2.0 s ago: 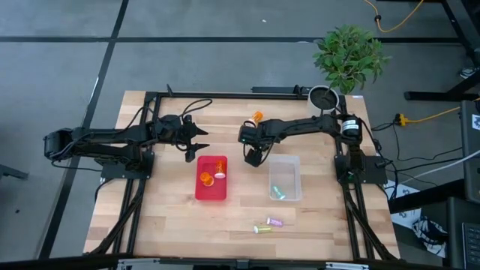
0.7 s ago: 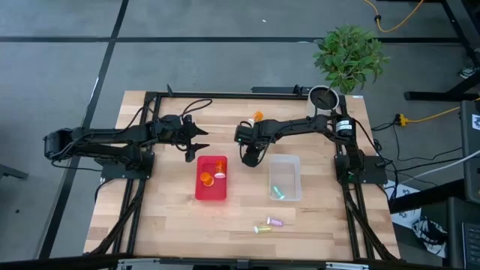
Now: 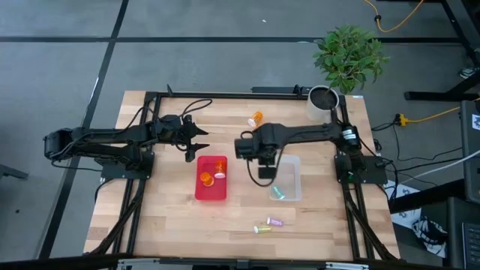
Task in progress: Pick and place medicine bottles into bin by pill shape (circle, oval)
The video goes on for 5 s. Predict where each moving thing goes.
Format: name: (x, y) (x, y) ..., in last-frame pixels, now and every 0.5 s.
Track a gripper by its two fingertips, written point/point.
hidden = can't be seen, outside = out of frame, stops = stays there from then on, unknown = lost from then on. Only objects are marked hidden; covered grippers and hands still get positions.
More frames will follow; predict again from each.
robot's right gripper: (267, 159)/(267, 154) (283, 170)/(284, 165) (285, 175)/(286, 169) (281, 177)/(282, 171) (279, 175)/(281, 165) (271, 151)/(275, 141) (271, 142)/(273, 133) (269, 142)/(269, 133) (266, 142)/(267, 133) (266, 139)/(266, 134) (262, 143)/(263, 138)

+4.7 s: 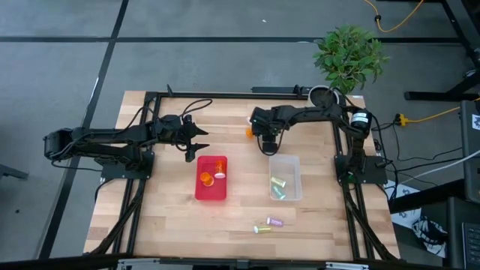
robot's right gripper: (265, 138)/(265, 134) (266, 152)/(267, 148) (286, 173)/(286, 167) (291, 183)/(292, 175) (285, 192)/(286, 184) (291, 215)/(291, 206) (288, 225)/(286, 216) (280, 225)/(280, 214) (277, 230)/(279, 218) (277, 232)/(278, 221) (276, 229)/(276, 217)

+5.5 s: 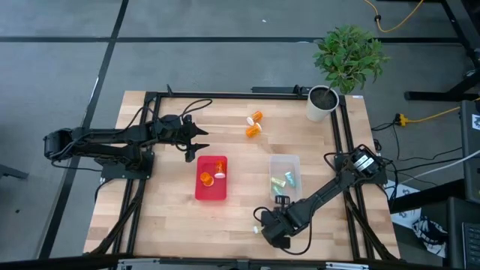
robot's right gripper: (275, 226)/(276, 219) (276, 225)/(276, 220) (281, 191)/(283, 186) (288, 179)/(290, 175) (286, 188)/(290, 179) (273, 223)/(274, 212) (267, 239)/(266, 228) (266, 236)/(265, 226) (267, 230)/(265, 219) (265, 226)/(263, 218) (263, 220)/(262, 215)

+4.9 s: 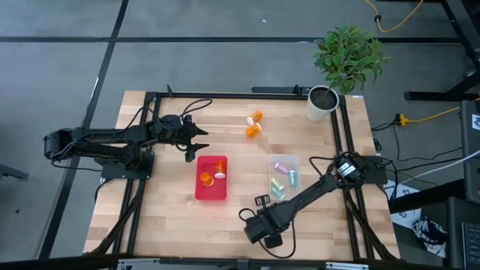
small yellow bottle: hidden (269, 190) hidden hidden hidden hidden (288, 190) stops
robot's left gripper: (208, 134)/(210, 145) (208, 134)/(210, 145) (208, 134)/(210, 145) (208, 134)/(210, 145) (208, 134)/(210, 145) (208, 134)/(210, 145) (208, 134)/(210, 145) (208, 134)/(210, 145) (208, 135)/(210, 145) (207, 131)/(208, 142) (193, 128)/(196, 139)
robot's right gripper: (264, 223)/(262, 218) (273, 191)/(273, 185) (291, 176)/(293, 171) (286, 185)/(288, 180) (289, 188)/(292, 179) (280, 174)/(284, 164) (270, 154)/(275, 145) (270, 144)/(274, 135) (253, 141)/(253, 131) (249, 131)/(250, 121) (246, 129)/(246, 119)

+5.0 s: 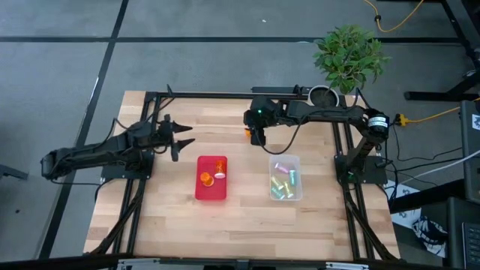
orange pill bottle with white cap: (253, 130) (253, 130) (253, 130) (253, 130) (253, 130) (253, 130) (253, 130) (254, 131) hidden hidden (220, 158)
robot's right gripper: (246, 129)/(246, 119) (246, 129)/(246, 119) (247, 129)/(247, 120) (246, 129)/(247, 119) (243, 129)/(245, 116) (250, 135)/(249, 122) (252, 137)/(250, 125) (253, 137)/(251, 125) (253, 137)/(252, 128) (232, 140)/(232, 132) (216, 166)/(214, 157)

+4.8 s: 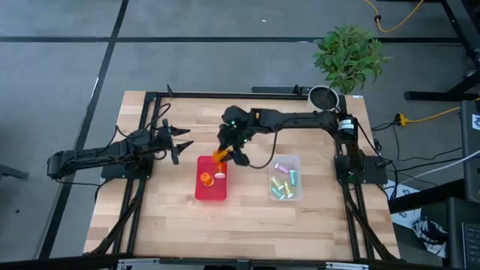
orange pill bottle with white cap: (223, 153) (217, 164) (213, 167) (209, 170) stops
orange pill bottle with white cap: hidden (255, 117) (255, 117) (255, 117) (255, 117) (254, 118) (251, 120) (247, 122) (223, 143) (212, 169) (210, 176)
robot's right gripper: (221, 160)/(218, 153) (214, 171)/(210, 160) (213, 161)/(211, 148) (241, 114)/(244, 102) (256, 119)/(257, 108) (258, 120)/(257, 109) (255, 130)/(255, 120) (251, 131)/(252, 124) (226, 152)/(223, 145) (213, 181)/(208, 172) (213, 183)/(208, 173)

